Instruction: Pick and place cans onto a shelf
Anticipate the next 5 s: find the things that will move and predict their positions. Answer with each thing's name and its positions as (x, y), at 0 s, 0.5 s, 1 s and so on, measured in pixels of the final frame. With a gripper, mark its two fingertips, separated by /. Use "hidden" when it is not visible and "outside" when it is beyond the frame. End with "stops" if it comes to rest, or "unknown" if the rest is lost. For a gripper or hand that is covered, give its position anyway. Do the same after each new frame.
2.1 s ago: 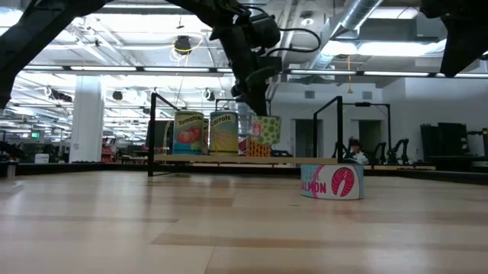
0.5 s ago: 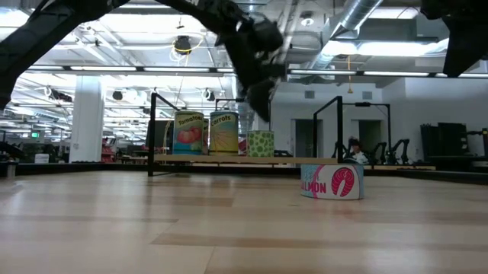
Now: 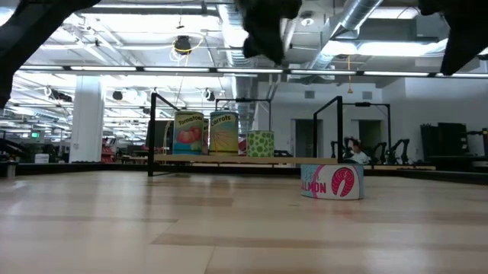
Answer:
blue and pink salmon can: (332, 182) (332, 182) (332, 182) (332, 182) (331, 182) (329, 182) (325, 182) (305, 167) (275, 131) (280, 115) (297, 126)
robot's left gripper: (285, 64)/(286, 60) (228, 61)/(227, 57) (201, 87)/(198, 87) (152, 93)/(148, 92) (178, 87)/(176, 87) (153, 93)/(149, 92) (153, 87)/(149, 85) (153, 87)/(149, 86) (140, 101)/(135, 101) (139, 100)/(133, 99) (161, 103)/(158, 103)
robot's right gripper: (445, 73)/(448, 76) (386, 60)/(389, 68) (390, 116)/(393, 121) (339, 112)/(343, 119) (326, 116)/(331, 123) (339, 158)/(343, 164) (334, 169)/(339, 174) (302, 163)/(303, 164) (284, 128)/(284, 128) (282, 107)/(282, 107) (296, 121)/(297, 121)

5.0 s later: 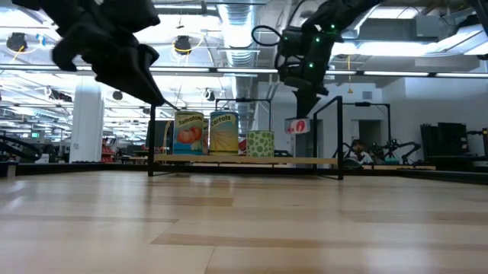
blue and pink salmon can: (297, 126) (295, 135) (290, 141) (295, 143) (293, 144) (289, 148) (285, 151) (285, 151) (287, 151) (292, 151) (292, 151)
robot's left gripper: (161, 103)/(158, 103) (171, 110)/(169, 111) (170, 111)/(168, 112) (170, 111)/(168, 112) (170, 111)/(168, 112) (170, 111)/(168, 112) (170, 111)/(168, 112) (170, 111)/(168, 111) stops
robot's right gripper: (296, 121)/(297, 121) (291, 124)/(291, 124) (291, 136)/(291, 136) (289, 137)/(289, 137) (289, 137)/(289, 137) (287, 136)/(287, 135) (283, 134)/(282, 133) (282, 135)/(282, 133) (284, 151)/(284, 148) (288, 149)/(288, 147) (289, 109)/(290, 109)

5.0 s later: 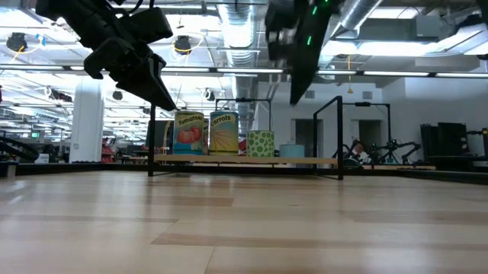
robot's left gripper: (173, 108)/(171, 109) (173, 108)/(171, 109) (173, 108)/(172, 108) (168, 111)/(165, 110) (166, 112)/(164, 111) (157, 118)/(155, 117) stops
robot's right gripper: (289, 109)/(290, 109) (353, 64)/(348, 71) (470, 100)/(451, 108) outside outside outside outside outside outside outside (422, 161)/(421, 161)

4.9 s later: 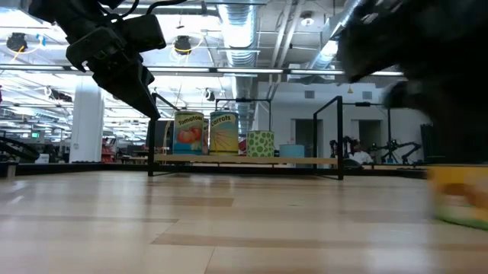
short orange can: (471, 196) (401, 173) (331, 149) (302, 142) (300, 146) (299, 149) stops
robot's left gripper: (157, 118)/(155, 117) (157, 118)/(154, 118) (161, 116)/(159, 117) (164, 116)/(162, 117) (165, 116)/(164, 117) (165, 116)/(164, 117) (166, 116)/(165, 117) (133, 70)/(131, 69) (132, 57)/(131, 55) (103, 35)/(99, 30) (107, 43)/(103, 37)
robot's right gripper: (461, 183)/(460, 183) (320, 103)/(320, 103) (300, 130)/(300, 130) (301, 136)/(301, 136) (299, 140)/(299, 140) (299, 140)/(300, 140) (291, 116)/(293, 117) (281, 14)/(282, 19) outside outside outside

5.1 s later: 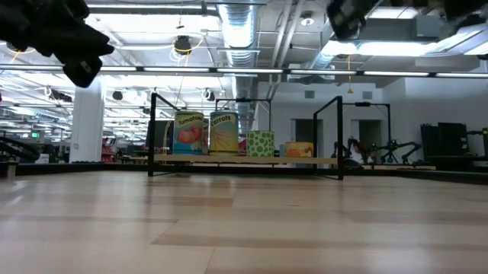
robot's left gripper: (111, 48)/(107, 41) (100, 41)/(95, 35) (99, 32)/(93, 26) outside (91, 14)/(82, 7) (95, 32)/(87, 26) (100, 41)/(93, 34) stops
robot's right gripper: outside (386, 5)/(373, 17) (431, 10)/(416, 21) (426, 20)/(413, 30) (416, 46)/(405, 53) (416, 38)/(405, 46) (416, 21)/(405, 29) (407, 50)/(398, 57) stops

